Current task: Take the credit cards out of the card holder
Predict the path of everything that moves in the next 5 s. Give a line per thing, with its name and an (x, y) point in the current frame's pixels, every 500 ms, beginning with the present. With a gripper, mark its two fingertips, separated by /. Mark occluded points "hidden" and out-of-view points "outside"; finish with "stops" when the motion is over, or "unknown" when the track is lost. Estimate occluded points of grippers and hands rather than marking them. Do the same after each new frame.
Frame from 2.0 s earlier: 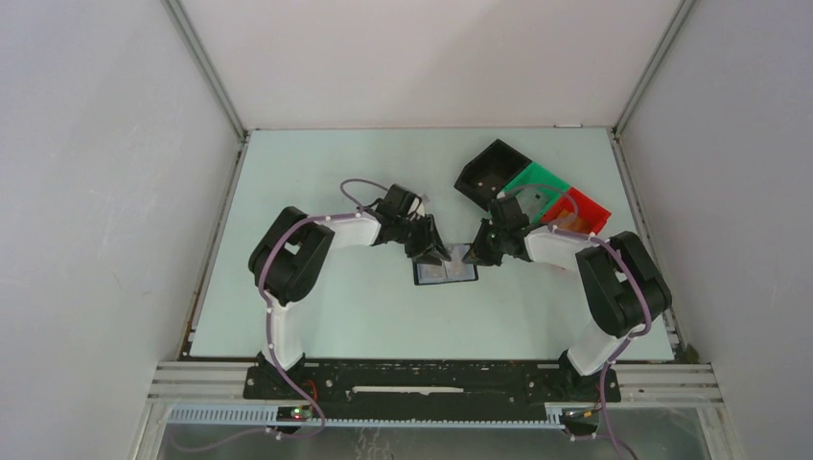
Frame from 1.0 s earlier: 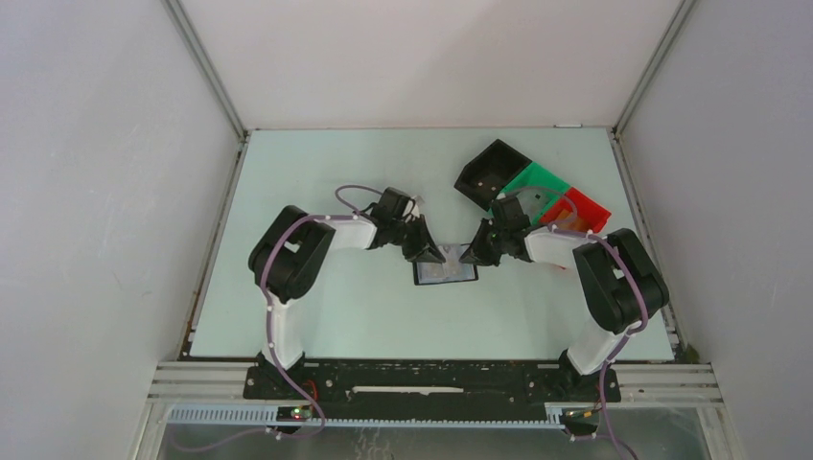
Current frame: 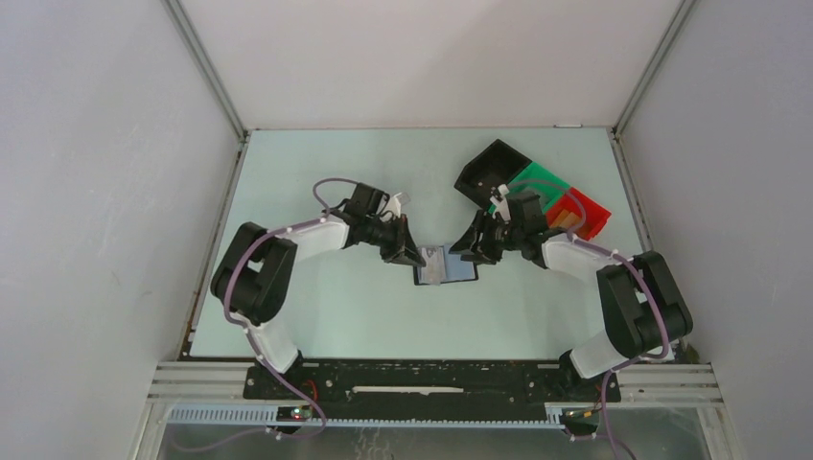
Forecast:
silver credit card: (433, 264) (435, 253) (453, 238) (478, 222) (525, 203) stops
robot's left gripper: (425, 263)/(425, 263) (429, 251)/(429, 251) (432, 244)/(432, 244) (415, 251)/(424, 246) (408, 247)/(417, 243) (406, 246)/(416, 242) (405, 251)/(414, 247) (413, 261)/(421, 258) (419, 259)/(427, 256) stops
robot's right gripper: (451, 250)/(462, 256) (440, 249)/(448, 254) (440, 251)/(440, 251) (485, 219)/(485, 219) (524, 188)/(524, 188) (525, 191)/(527, 192) (539, 190)/(544, 195) (467, 246)/(474, 248) (444, 257)/(449, 259) stops

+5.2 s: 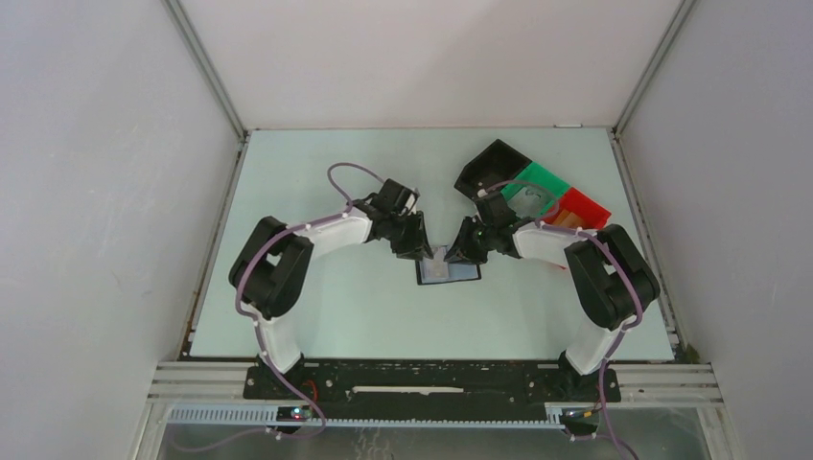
silver credit card: (437, 263) (438, 263) (438, 263) (440, 263) (443, 264) (445, 264) (445, 264) (451, 264) (463, 259) (498, 233) (522, 209)
robot's right gripper: (446, 258)/(450, 260) (446, 261)/(450, 262) (448, 262)/(448, 262) (452, 263)/(452, 263) (457, 265)/(457, 265) (459, 264)/(459, 264) (454, 261)/(459, 265) (459, 263)/(459, 263) (474, 257)/(474, 257) (502, 236)/(502, 236) (538, 198)/(538, 198)

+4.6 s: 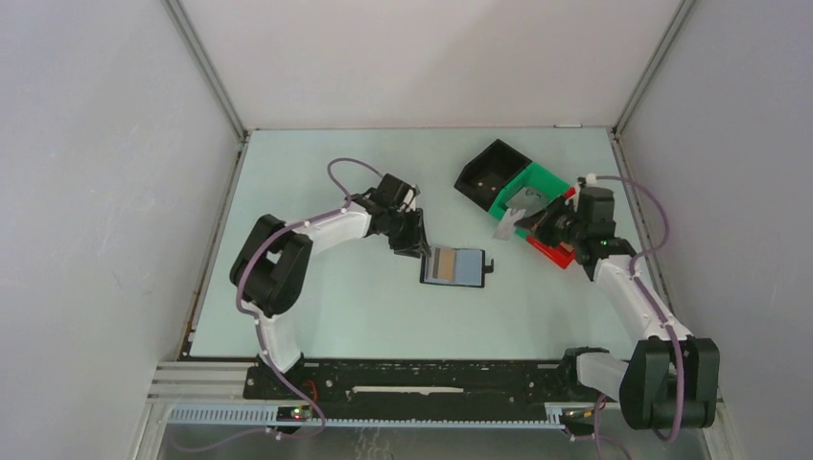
silver credit card: (509, 224) (527, 203) (527, 202) hidden hidden (527, 202) stops
robot's left gripper: (421, 255)/(430, 254) (417, 244)/(427, 243) (416, 243)/(425, 241) (418, 241)/(427, 240) (421, 244)/(429, 242) (429, 257)/(438, 256) (428, 266)/(437, 265) (431, 267)/(439, 266) (438, 268)/(446, 267) (449, 263)/(457, 262) (461, 260)/(468, 259)
robot's right gripper: (518, 223)/(518, 223) (537, 198)/(537, 198) (535, 192)/(535, 192) (537, 187)/(543, 193) (487, 241)/(493, 244) (465, 261)/(472, 263) (465, 263)/(471, 265) (465, 263)/(471, 265) (466, 263)/(472, 265) (479, 258)/(484, 261) (491, 256)/(497, 259)

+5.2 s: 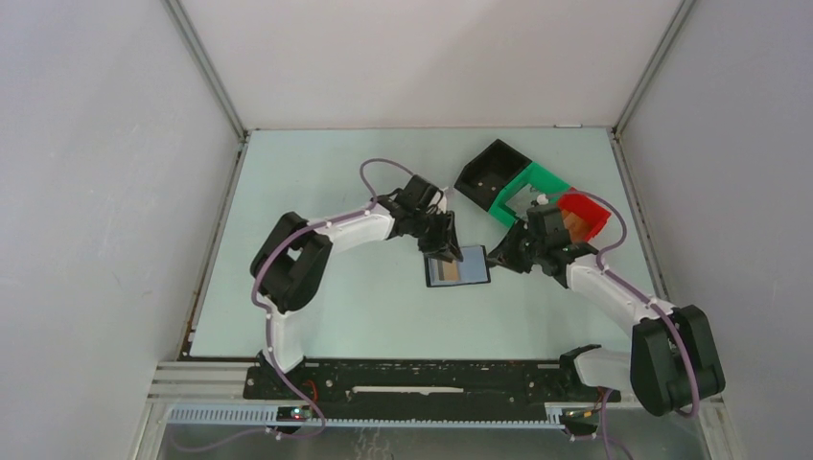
robot's left gripper: (453, 259)/(461, 258) (436, 257)/(447, 255) (434, 262)/(446, 260) (437, 263)/(447, 261) (427, 261)/(439, 259) (426, 264)/(438, 262) (431, 267)/(442, 266) (443, 264)/(453, 263) (455, 258)/(464, 257) (449, 266)/(459, 265) (452, 264)/(462, 263)
robot's right gripper: (489, 257)/(495, 260) (482, 265)/(488, 268) (487, 258)/(492, 262) (482, 263)/(484, 264) (480, 263)/(482, 264) (480, 263)/(481, 264) (480, 263)/(481, 264) (479, 263)/(481, 264) (478, 263)/(479, 264) (478, 263)/(480, 264) (472, 260)/(477, 262)

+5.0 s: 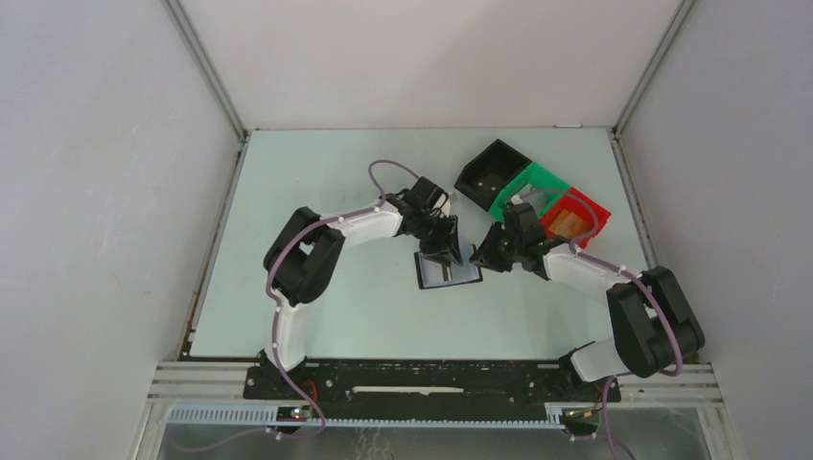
gold credit card: (448, 266) (456, 265) (467, 265) (471, 264) (471, 264) (470, 264) (469, 264) (469, 264) (466, 264) (455, 262) (451, 255)
robot's left gripper: (451, 264)/(462, 263) (460, 261)/(470, 261) (464, 261)/(475, 260) (460, 257)/(469, 255) (463, 256)/(472, 253) (456, 267)/(467, 264) (459, 266)/(467, 264) (462, 267)/(464, 266) (459, 266)/(459, 266) (447, 262)/(447, 262) (444, 256)/(444, 256)
robot's right gripper: (471, 259)/(476, 262) (501, 254)/(506, 257) (504, 252)/(508, 255) (487, 260)/(487, 260) (484, 263)/(486, 264) (480, 261)/(483, 262) (478, 260)/(480, 262) (478, 260)/(480, 262) (478, 260)/(481, 262) (478, 260)/(482, 262) (466, 250)/(477, 258)

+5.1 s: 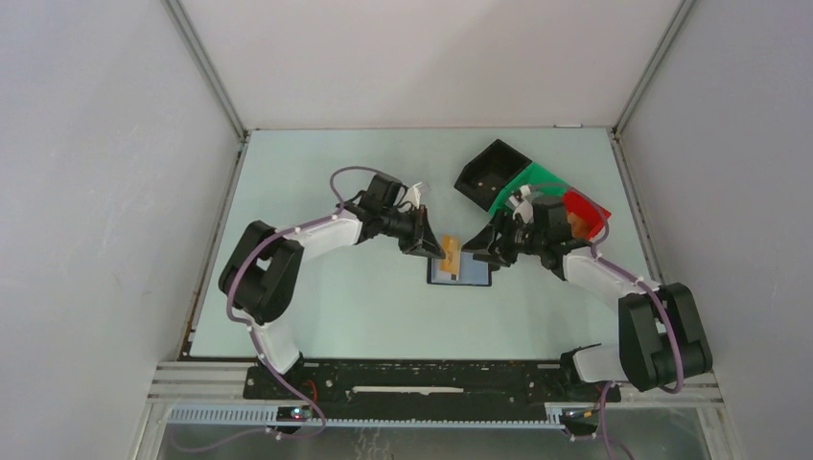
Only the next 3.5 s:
gold credit card: (450, 254) (458, 247) (463, 244) (503, 233) (566, 223) stops
robot's left gripper: (445, 256)/(445, 256) (452, 248)/(452, 248) (456, 246)/(456, 246) (442, 251)/(450, 248) (426, 251)/(436, 248) (428, 244)/(438, 242) (425, 246)/(435, 244) (386, 201)/(398, 200)
robot's right gripper: (464, 247)/(474, 255) (461, 247)/(465, 251) (465, 247)/(465, 248) (491, 229)/(491, 229) (580, 222)/(580, 222) (571, 220)/(571, 220) (577, 220)/(581, 224) (544, 165)/(563, 171)

